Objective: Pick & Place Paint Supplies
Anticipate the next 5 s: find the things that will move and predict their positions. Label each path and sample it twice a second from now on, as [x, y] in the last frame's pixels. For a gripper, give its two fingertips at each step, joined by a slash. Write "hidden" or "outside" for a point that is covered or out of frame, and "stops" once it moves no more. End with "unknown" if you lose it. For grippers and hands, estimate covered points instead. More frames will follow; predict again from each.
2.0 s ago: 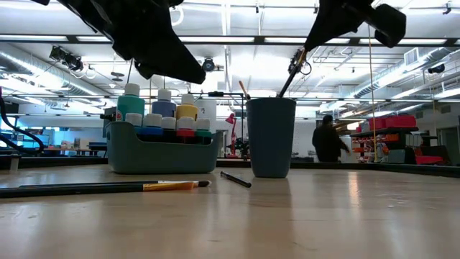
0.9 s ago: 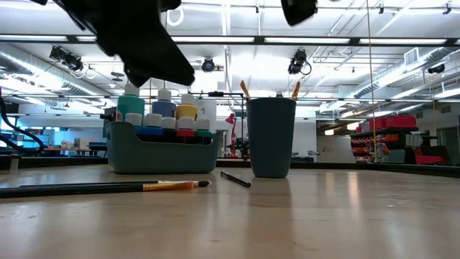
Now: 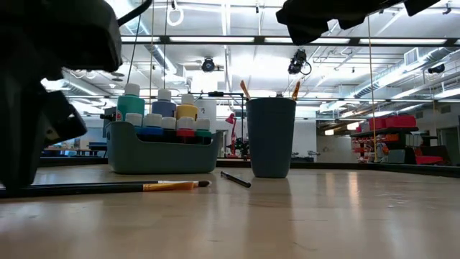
black paintbrush with silver ferrule: [115, 185] [115, 185] [115, 185] [115, 185] [112, 185] [110, 184] [139, 146] [174, 99] [215, 56] [277, 33] [276, 71]
robot's left gripper: [25, 181]/[9, 172] [82, 169]/[70, 165] [197, 140]/[199, 139] [218, 133]/[220, 130] [219, 144]/[221, 142] [208, 185]/[208, 186] [206, 185]/[206, 185] [247, 143]/[247, 143] [273, 1]/[274, 1] outside [291, 30]/[291, 30]
robot's right gripper: [293, 7]/[280, 16] [294, 15]/[281, 22] [293, 14]/[280, 21] [293, 14]/[280, 21] [293, 14]/[280, 21] [293, 14]/[280, 21] [293, 14]/[280, 21] [293, 14]/[280, 21] [318, 14]/[307, 20] [334, 60]/[327, 62] [341, 68]/[333, 69]

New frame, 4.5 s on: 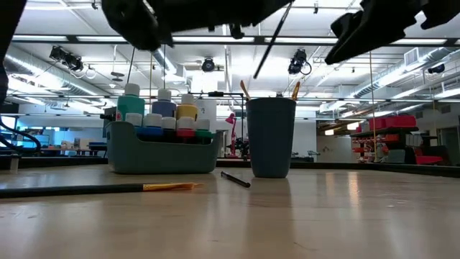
black paintbrush with silver ferrule: [277, 33] [276, 71] [276, 110] [275, 128] stops
robot's left gripper: outside [291, 30]/[291, 30] [290, 58]/[291, 57] [286, 75]/[289, 74] [278, 4]/outside [224, 21]/[223, 12] outside [96, 75]/[88, 62] [175, 114]/[171, 102] [191, 171]/[183, 170] [184, 187]/[181, 191]
robot's right gripper: [334, 60]/[327, 62] [341, 68]/[333, 69] [340, 67]/[332, 68] [340, 67]/[332, 69] [323, 49]/[316, 53] outside outside/[289, 2] outside/[287, 4] outside/[287, 2] [303, 1]/[288, 5] [304, 3]/[288, 7]

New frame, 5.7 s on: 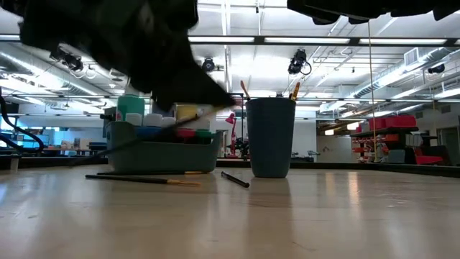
thick black paintbrush with gold ferrule: [152, 136] [193, 3] [208, 4] [227, 7] [245, 11] [272, 65] [269, 85] [265, 106] [261, 127] stops
robot's left gripper: [231, 117]/[231, 117] outside outside outside outside outside outside [232, 44]/[234, 41] [211, 88]/[211, 83] [186, 122]/[183, 116] [191, 182]/[187, 185]
robot's right gripper: [303, 2]/[288, 6] outside outside outside outside [265, 50]/[265, 51] [256, 87]/[257, 88] [252, 98]/[253, 99] [248, 76]/[251, 78] [254, 33]/[255, 39] [254, 34]/[255, 40]

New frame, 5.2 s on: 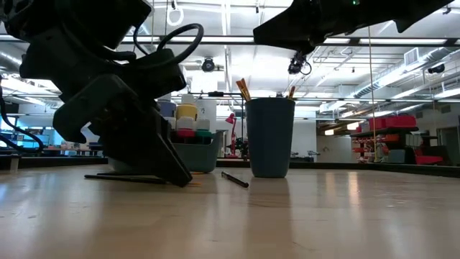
fine-tipped paintbrush with gold ferrule: [143, 180] [164, 128] [185, 76] [187, 24] [183, 3] [185, 2] [202, 3] [236, 25] [276, 78] [277, 125] [276, 130]
robot's left gripper: [189, 183]/[186, 186] [197, 179]/[197, 180] [231, 132]/[231, 132] outside outside outside outside outside outside [223, 34]/[224, 32] [216, 47]/[217, 37]
robot's right gripper: [254, 34]/[255, 40] [254, 34]/[255, 40] [258, 22]/[254, 30] [260, 20]/[255, 29] outside outside outside outside [274, 70]/[274, 70] [269, 84]/[269, 86] [254, 50]/[254, 56]

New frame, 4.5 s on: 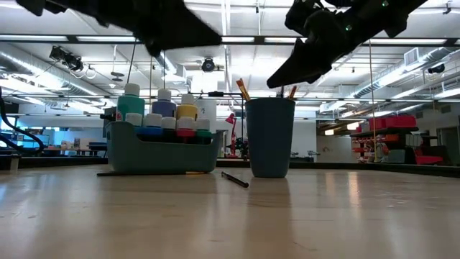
black paintbrush with pointed bristles: hidden hidden hidden hidden hidden hidden hidden [120, 49] [186, 4] [221, 4] [249, 15]
robot's left gripper: [223, 34]/[224, 32] [216, 47]/[217, 37] outside [123, 74]/[112, 46] outside outside [51, 204]/[50, 205] [196, 5]/[196, 5] outside outside outside
robot's right gripper: [269, 84]/[269, 86] [254, 50]/[254, 56] [252, 33]/[252, 40] [255, 39]/[254, 46] [258, 38]/[255, 45] [259, 35]/[255, 43] [259, 35]/[255, 43] [261, 31]/[256, 40] outside outside outside

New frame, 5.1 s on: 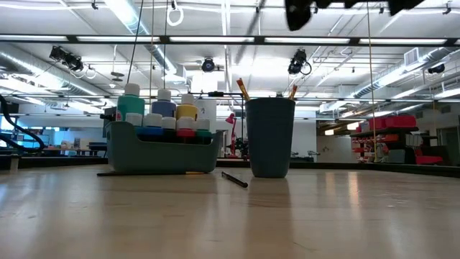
black paintbrush with pointed bristles: [254, 18] [260, 53] [266, 87] [270, 116] [268, 121] [266, 125] stops
slim black paintbrush with gold ferrule: [150, 173] [150, 173] [150, 173] [150, 173] [150, 173] [150, 173] [150, 173] [150, 173] [151, 174] [146, 173] [137, 171]
robot's left gripper: outside outside outside [239, 18]/[244, 13] [162, 136]/[167, 135] [91, 152]/[93, 153] [101, 170]/[106, 177] [103, 176]/[109, 185] [98, 186]/[101, 190] [103, 181]/[104, 181] [83, 182]/[83, 182]
robot's right gripper: outside [279, 43]/[279, 44] [266, 82]/[266, 83] [257, 68]/[259, 70] [257, 6]/[254, 13] outside outside outside outside outside outside

